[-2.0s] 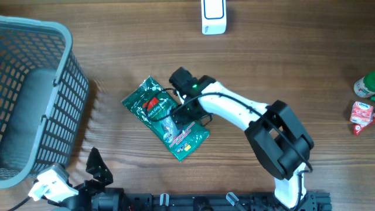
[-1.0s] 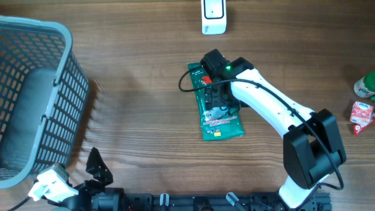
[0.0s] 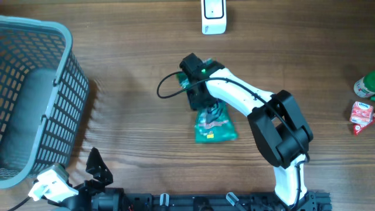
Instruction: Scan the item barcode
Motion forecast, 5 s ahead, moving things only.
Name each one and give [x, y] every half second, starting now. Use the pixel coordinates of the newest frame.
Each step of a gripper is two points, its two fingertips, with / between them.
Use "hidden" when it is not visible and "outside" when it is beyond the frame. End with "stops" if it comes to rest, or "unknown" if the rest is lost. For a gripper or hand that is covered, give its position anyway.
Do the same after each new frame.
green 3M glove packet: [209, 101] [204, 100] [199, 99] [196, 97] [194, 85] [184, 75] [184, 85] [202, 103] [186, 98] [186, 98] [186, 92]
robot's left gripper: [64, 164]/[95, 149] [64, 164]/[95, 149] [63, 164]/[95, 149] [111, 140]/[118, 132] [151, 127]/[143, 117] [172, 101]/[161, 94] [169, 84]/[168, 84] [187, 99]/[187, 99] [176, 99]/[176, 99] stops
robot's right gripper: [201, 105]/[202, 105] [166, 118]/[166, 118] [169, 109]/[169, 110] [188, 86]/[189, 87] [188, 78]/[188, 78] [171, 64]/[171, 65] [175, 62]/[175, 63] [205, 63]/[224, 74] [230, 74]/[242, 91] [240, 94]/[257, 98] [225, 89]/[229, 92]

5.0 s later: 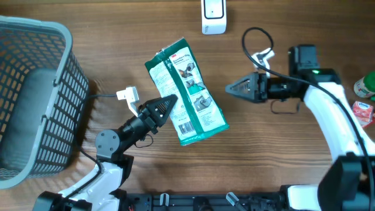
green 3M glove packet: [186, 92] [189, 95] [192, 96] [212, 98] [212, 97] [213, 94] [214, 92] [215, 89] [221, 64] [215, 17] hidden
robot's left gripper: [175, 96]/[175, 97] [176, 98]/[176, 98] [176, 101]/[179, 102] [169, 102]/[185, 103] [130, 114]/[161, 127] [115, 127]/[147, 133] [113, 139]/[145, 144] stops
robot's right gripper: [225, 89]/[229, 92] [189, 105]/[191, 105] [192, 107]/[192, 107] [210, 107]/[210, 107] [210, 106]/[210, 106] [209, 102]/[209, 102] [208, 101]/[208, 101] [215, 107]/[215, 107] [222, 95]/[222, 95] [215, 10]/[216, 10] [207, 5]/[207, 4]

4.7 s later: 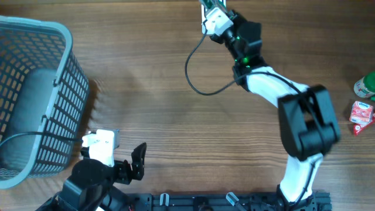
green 3M glove packet: [211, 1] hidden hidden hidden hidden [368, 70] stops
green-capped bottle: [366, 86] [366, 86] hidden hidden hidden hidden [370, 114] stops
pink tissue pack: [362, 113] [362, 113] [357, 114] [353, 117] [351, 120] hidden [351, 120] stops
red stick sachet: [365, 124] [365, 124] hidden hidden hidden hidden [368, 141] stops
robot's right gripper: [214, 6]/[214, 6] [222, 5]/[222, 5] [367, 46]/[368, 46] [369, 72]/outside outside/[358, 5] [309, 78]/[349, 81] [282, 112]/[327, 87] [270, 112]/[307, 98] [262, 112]/[293, 104] stops

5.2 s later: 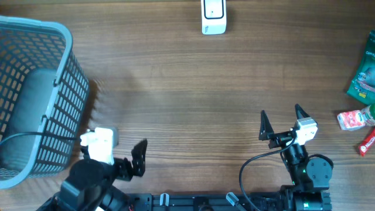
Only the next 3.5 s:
robot's left gripper: [113, 137]/[145, 142] [102, 107]/[134, 111] [103, 112]/[133, 113] stops

